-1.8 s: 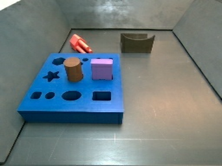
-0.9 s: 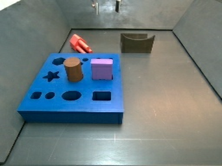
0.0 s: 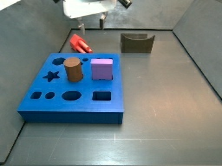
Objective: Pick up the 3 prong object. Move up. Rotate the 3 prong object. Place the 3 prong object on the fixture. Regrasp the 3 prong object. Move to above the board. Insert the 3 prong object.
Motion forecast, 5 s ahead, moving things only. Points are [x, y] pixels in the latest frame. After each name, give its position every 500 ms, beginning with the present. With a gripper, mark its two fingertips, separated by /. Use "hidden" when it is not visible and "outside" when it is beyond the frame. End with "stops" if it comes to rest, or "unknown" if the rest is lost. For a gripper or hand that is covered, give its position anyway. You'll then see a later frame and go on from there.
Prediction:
red three-prong object: [80, 44] [80, 44] [80, 44] [80, 44] [82, 43] [83, 42] [86, 38] [90, 34] [93, 29] [92, 28] [91, 28]
gripper: [101, 30]/[85, 34] [91, 36]/[75, 41] [89, 41]/[72, 47] [83, 46]/[75, 49] [82, 46]/[75, 49] [83, 45]/[76, 48] [85, 39]/[77, 42] [87, 30]/[80, 33] [96, 30]/[89, 33] stops

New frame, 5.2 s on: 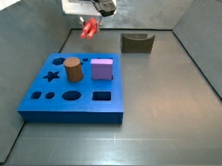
red three-prong object: [90, 28] [87, 28] [86, 28] [85, 27] [86, 27] [87, 27] [88, 26] [90, 26] [91, 25] [91, 29] [92, 33]
gripper: [96, 32]/[88, 31] [96, 32]/[89, 31] [95, 33]/[90, 30] [93, 33]/[91, 30] [92, 33]/[92, 30] [91, 33]/[94, 30] [89, 33]/[95, 30] [88, 33]/[96, 30] [88, 32]/[96, 31] [88, 32]/[96, 31] [88, 37]/[96, 37]

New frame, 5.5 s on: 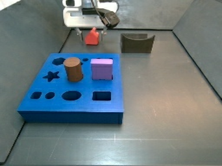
gripper: [84, 41]/[102, 40] [83, 31]/[102, 31] [81, 20]/[101, 19] [82, 24]/[100, 21] [83, 25]/[98, 20] [86, 26]/[96, 19] [90, 27]/[93, 19] [93, 26]/[89, 19] [96, 26]/[86, 20] [99, 25]/[84, 21] [101, 23]/[82, 22]

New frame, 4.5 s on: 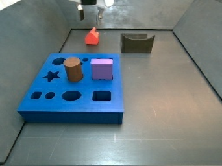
red three-prong object: [92, 37] [92, 37] [92, 37] [92, 37] [92, 36] [92, 34] [91, 26] [91, 16] [89, 3] hidden hidden
gripper: [99, 25]/[84, 21] [101, 23]/[82, 22] [101, 23]/[81, 23] [101, 31]/[82, 31] [101, 40]/[83, 40] [97, 42]/[89, 42] [96, 33]/[88, 33] [96, 23]/[88, 23] [95, 9]/[86, 9] outside outside

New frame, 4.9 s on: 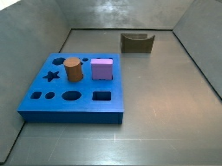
red three-prong object: hidden hidden hidden [131, 0] [137, 1] [140, 3] [139, 12] [139, 22] [138, 32] [138, 34] [138, 34]
gripper: outside outside outside [135, 3]/[124, 4] [144, 4]/[133, 5] [147, 5]/[136, 5] [145, 18]/[135, 18] [144, 35]/[135, 35] [144, 36]/[135, 36] [152, 28]/[131, 28] [156, 11]/[133, 11]

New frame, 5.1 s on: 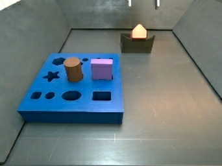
gripper: [157, 9]/[133, 9] [160, 1]/[134, 0] [159, 2]/outside [158, 1]/outside outside outside outside [152, 1]/outside [148, 18]/[126, 18] [146, 31]/[126, 32] [146, 37]/[127, 37]

